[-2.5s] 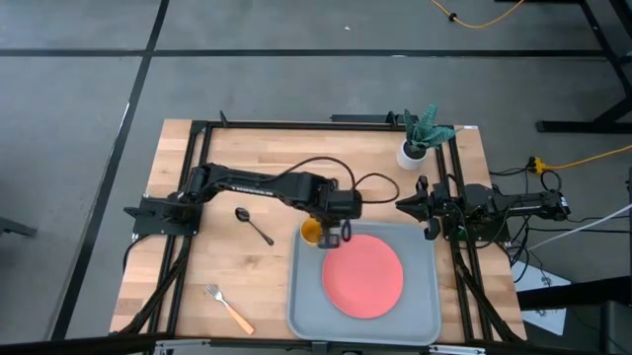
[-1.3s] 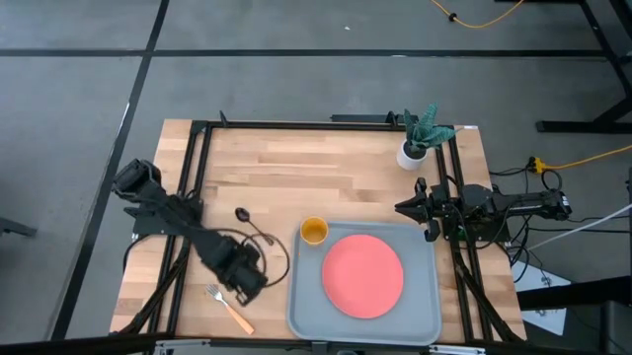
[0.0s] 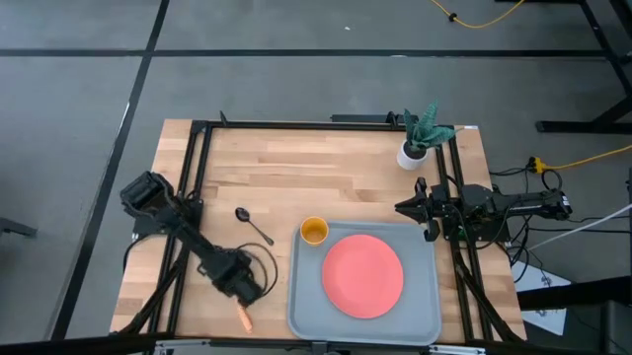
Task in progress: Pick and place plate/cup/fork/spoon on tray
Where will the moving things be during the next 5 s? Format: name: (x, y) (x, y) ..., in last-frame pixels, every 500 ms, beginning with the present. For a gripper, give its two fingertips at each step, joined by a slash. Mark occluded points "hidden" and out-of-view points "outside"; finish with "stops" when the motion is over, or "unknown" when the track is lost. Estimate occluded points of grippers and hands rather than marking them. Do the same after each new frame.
fork with orange handle: (237, 305) (246, 278) hidden hidden hidden hidden hidden (266, 248) stops
robot's left gripper: (227, 287)/(227, 287) (238, 247)/(238, 247) (234, 277)/(234, 277) (243, 301)/(243, 301) (262, 273)/(262, 273) (255, 270)/(255, 270) (255, 264)/(255, 264) (251, 262)/(251, 262) (239, 249)/(239, 249) (235, 230)/(235, 230) (263, 251)/(263, 251)

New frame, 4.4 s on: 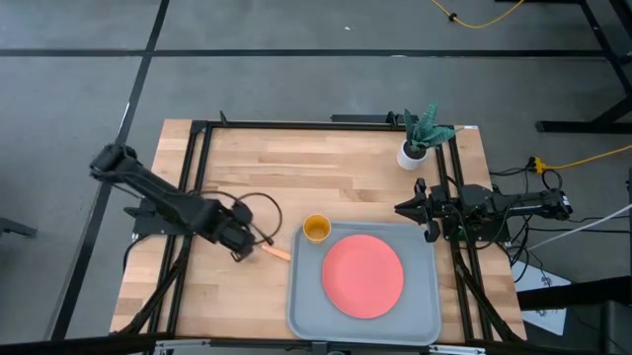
fork with orange handle: (266, 248) (266, 248) (266, 248) (265, 243) (266, 233) (270, 225) (270, 225) (270, 225) (270, 225) (270, 225) (279, 210)
dark metal spoon: (254, 226) (254, 226) (254, 226) (254, 226) hidden hidden hidden hidden hidden hidden (275, 199)
robot's left gripper: (238, 233)/(238, 233) (262, 249)/(262, 249) (261, 253)/(261, 253) (253, 241)/(253, 241) (257, 222)/(257, 222) (267, 214)/(267, 214) (267, 215)/(267, 215) (257, 227)/(257, 227) (260, 231)/(260, 231) (263, 226)/(263, 226) (276, 211)/(276, 211)

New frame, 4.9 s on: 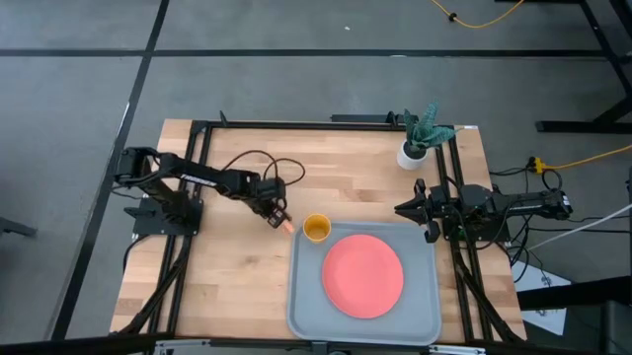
dark metal spoon: (274, 201) (280, 190) stops
robot's left gripper: (273, 214)/(273, 214) (279, 193)/(279, 193) (285, 199)/(285, 199) (233, 226)/(233, 226) (232, 242)/(232, 242) (263, 227)/(263, 227) stops
robot's right gripper: (395, 212)/(395, 209) (395, 212)/(395, 209) (395, 212)/(395, 209) (397, 201)/(396, 198) (418, 181)/(417, 178) (390, 168)/(391, 164) (331, 148)/(332, 145) (300, 159)/(301, 156) (287, 154)/(289, 152) (288, 160)/(290, 158) (289, 161)/(290, 159)

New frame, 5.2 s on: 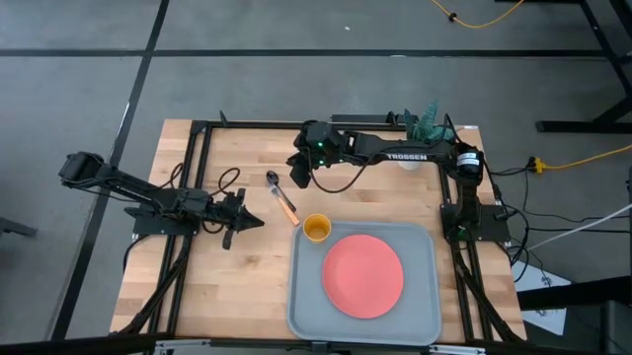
robot's left gripper: (265, 224)/(265, 224) (258, 234)/(258, 234) (259, 233)/(259, 233) (259, 233)/(259, 233) (259, 233)/(259, 233) (259, 233)/(259, 233) (241, 218)/(241, 218) (214, 198)/(214, 198) (239, 200)/(239, 200) (251, 203)/(251, 203) (251, 204)/(251, 204)
robot's right gripper: (286, 163)/(287, 160) (288, 162)/(289, 160) (281, 171)/(282, 169) (284, 176)/(284, 173) (283, 178)/(284, 176) (282, 182)/(282, 179) (278, 182)/(279, 179) (275, 179)/(276, 177) stops

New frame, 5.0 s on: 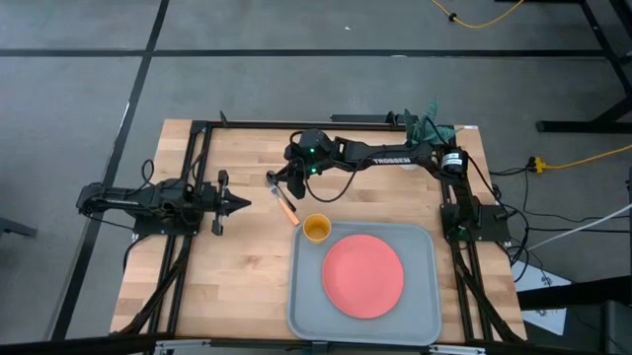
dark metal spoon: (280, 190) (280, 190) (280, 190) (280, 190) (280, 190) (281, 190) (284, 188) (289, 183) (294, 175) (330, 170) hidden
robot's right gripper: (275, 179)/(275, 176) (274, 170)/(275, 167) (273, 166)/(277, 157) (271, 181)/(277, 170) (276, 189)/(282, 179) (277, 189)/(284, 180) (281, 188)/(287, 179) (288, 184)/(294, 177) (292, 178)/(292, 178) (322, 170)/(322, 170) (366, 192)/(366, 192)

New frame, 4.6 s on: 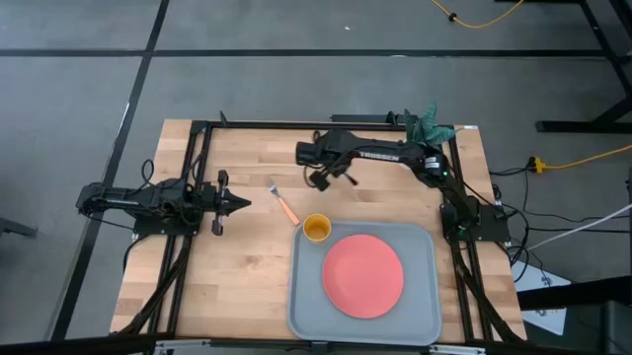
dark metal spoon: (339, 169) hidden hidden hidden hidden hidden (415, 270) stops
robot's right gripper: (339, 170)/(339, 170) (379, 205)/(379, 205) (401, 248)/(401, 248) (418, 268)/(418, 268) (413, 272)/(415, 272) (412, 280)/(416, 280) (367, 224)/(371, 223) (311, 170)/(314, 168) (284, 176)/(286, 174) (274, 191)/(275, 189) (275, 201)/(275, 201)

